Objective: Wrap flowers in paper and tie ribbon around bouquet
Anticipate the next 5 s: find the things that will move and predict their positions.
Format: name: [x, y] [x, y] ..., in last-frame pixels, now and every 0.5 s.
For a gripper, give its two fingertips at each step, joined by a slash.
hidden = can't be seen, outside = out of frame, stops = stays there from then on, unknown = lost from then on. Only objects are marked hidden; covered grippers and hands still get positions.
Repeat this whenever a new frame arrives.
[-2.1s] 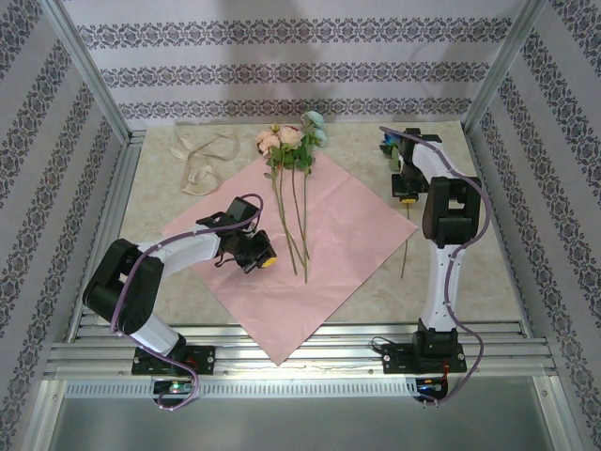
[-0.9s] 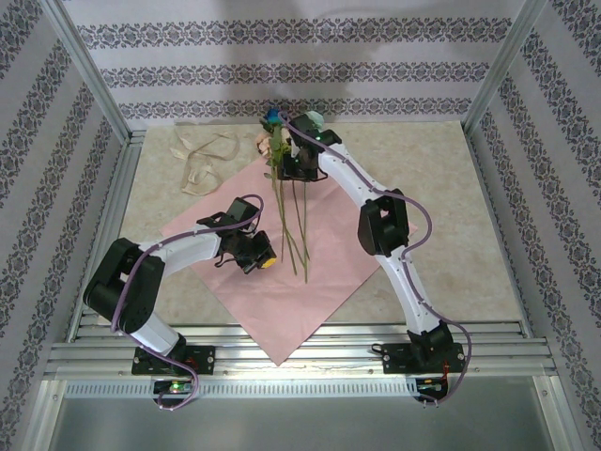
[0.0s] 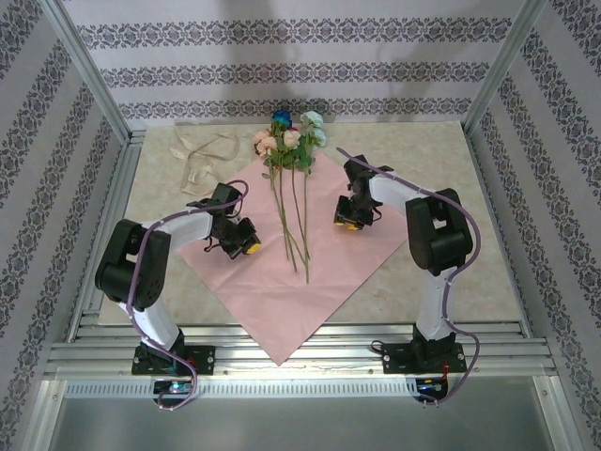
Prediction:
pink and purple wrapping paper: [287, 241] [304, 235] [304, 235] [304, 235] [300, 235] [292, 235] [292, 235] [293, 235] [300, 233] stops
robot's left gripper: [257, 247]/[257, 247] [274, 243]/[274, 243] [272, 251]/[272, 251] [272, 257]/[272, 257] [272, 258]/[272, 258] [274, 259]/[275, 259] [273, 254]/[273, 254] [270, 260]/[270, 260] [280, 261]/[280, 261] [280, 257]/[280, 257] [248, 250]/[248, 250]
robot's right gripper: [340, 223]/[349, 226] [350, 212]/[363, 216] [331, 228]/[341, 229] [310, 230]/[326, 231] [294, 227]/[310, 227] [281, 226]/[297, 226] [296, 217]/[314, 220] [287, 218]/[305, 220] [279, 216]/[297, 218] [294, 220]/[313, 222] [282, 278]/[292, 269]

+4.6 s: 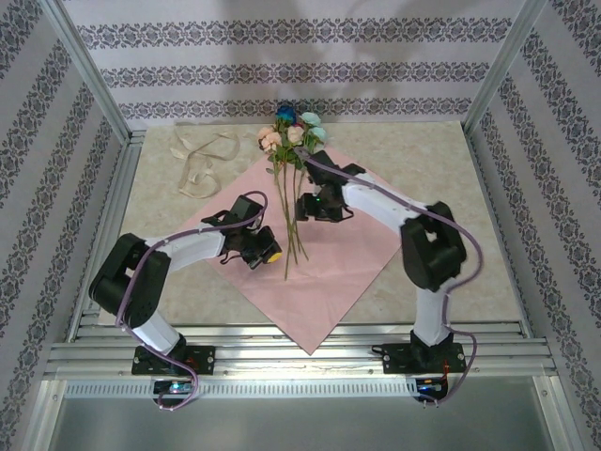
pink and purple wrapping paper: [303, 232] [303, 232] [303, 232] [302, 231] [301, 230] [300, 230] [299, 228] [299, 222] [299, 219] stops
robot's left gripper: [279, 255]/[279, 255] [243, 252]/[243, 252] [241, 253]/[241, 253] [241, 252]/[241, 252] [225, 253]/[233, 241] [237, 290]/[243, 272] [249, 281]/[249, 281] [251, 277]/[251, 277] [251, 274]/[251, 274] [251, 274]/[251, 274] [246, 266]/[248, 250]
robot's right gripper: [301, 218]/[321, 219] [269, 294]/[279, 282] [262, 316]/[271, 300] [267, 299]/[267, 298] [258, 289]/[259, 289] [255, 290]/[256, 290] [253, 289]/[260, 286] [283, 247]/[293, 242] [308, 243]/[319, 234] [308, 255]/[319, 245] [295, 243]/[295, 243]

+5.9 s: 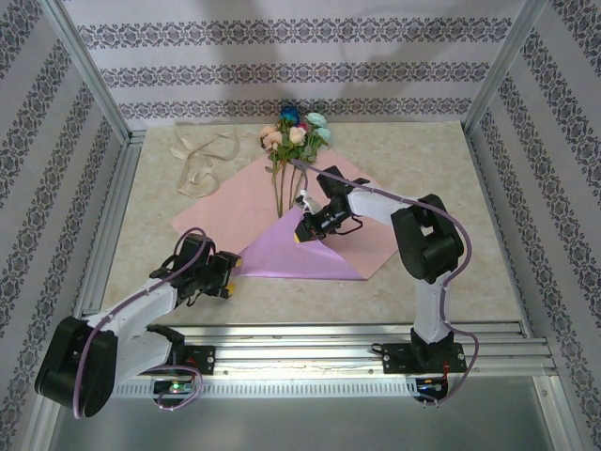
robot's left gripper: [234, 283]/[240, 263] [238, 278]/[241, 266] [238, 278]/[241, 268] [242, 264]/[242, 264] [242, 263]/[242, 263] [238, 276]/[238, 276] stops
robot's right gripper: [297, 241]/[297, 241] [297, 241]/[298, 241] [300, 240]/[300, 240] [313, 227]/[325, 230] [291, 257]/[299, 265] [260, 266]/[265, 279] [294, 270]/[298, 283] [324, 269]/[328, 280] [340, 265]/[344, 273] [348, 275]/[354, 286] [355, 280]/[357, 284]

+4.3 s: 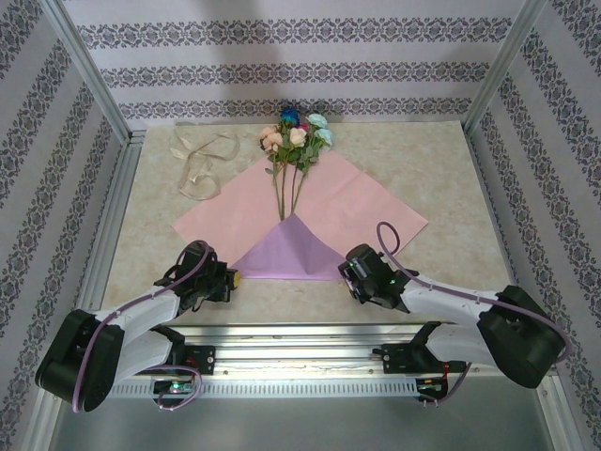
robot's left gripper: [238, 277]/[238, 277] [238, 278]/[238, 278] [237, 277]/[237, 277] [235, 268]/[235, 268] [235, 268]/[235, 268] [237, 269]/[237, 269] [236, 267]/[236, 267] [235, 279]/[237, 260] [241, 277]/[243, 268] [232, 277]/[237, 263] [228, 267]/[229, 267]
robot's right gripper: [343, 270]/[348, 281] [352, 275]/[357, 284] [356, 280]/[356, 280] [355, 256]/[355, 256] [310, 266]/[317, 280] [256, 267]/[260, 280] [253, 263]/[254, 270] [255, 265]/[255, 266] [255, 266]/[256, 266] [258, 267]/[258, 267] [258, 265]/[261, 276]

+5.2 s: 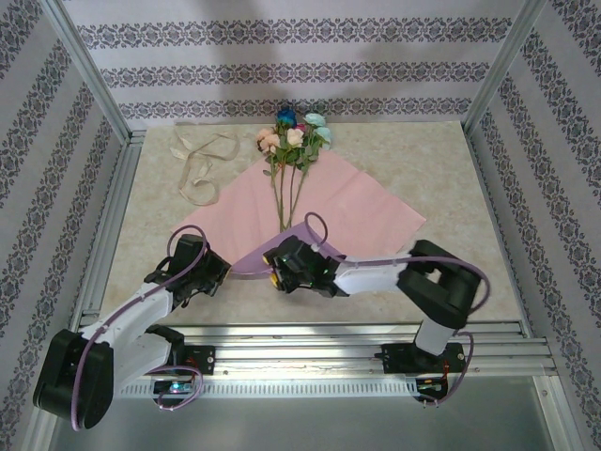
pink and purple wrapping paper: [298, 215] [297, 219] [297, 220] [296, 222] [296, 222] [300, 220] [306, 220] [312, 221] [327, 221] [334, 221] [334, 221]
robot's left gripper: [228, 268]/[228, 268] [225, 273]/[225, 273] [225, 269]/[225, 269] [223, 272]/[223, 272] [223, 273]/[223, 273] [233, 265]/[234, 265] [256, 259]/[256, 259] [269, 262]/[269, 262] [276, 257]/[290, 265] [285, 254]/[303, 265] [298, 263]/[315, 277]
robot's right gripper: [266, 259]/[271, 274] [270, 268]/[271, 269] [267, 272]/[270, 274] [260, 273]/[260, 273] [262, 281]/[263, 282] [259, 281]/[262, 283] [262, 279]/[265, 281] [282, 269]/[284, 270] [293, 275]/[295, 277] [314, 265]/[319, 270] [338, 222]/[349, 234]

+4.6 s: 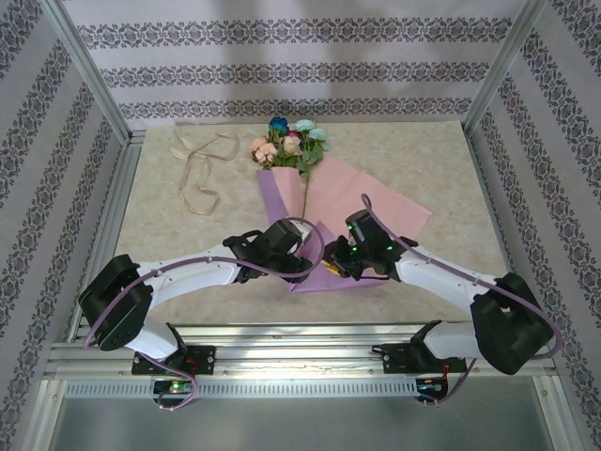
robot's left gripper: [287, 255]/[305, 267] [299, 266]/[315, 280] [302, 267]/[318, 280] [301, 271]/[317, 284] [299, 259]/[315, 266] [295, 275]/[307, 274] [295, 275]/[307, 274] [280, 256]/[293, 250] [273, 244]/[284, 237] [278, 246]/[281, 244] [274, 237]/[281, 231]
robot's right gripper: [321, 259]/[327, 265] [330, 216]/[343, 228] [322, 225]/[337, 234] [326, 249]/[335, 255] [335, 261]/[335, 261] [335, 265]/[339, 267] [314, 266]/[315, 266] [312, 275]/[312, 275] stops

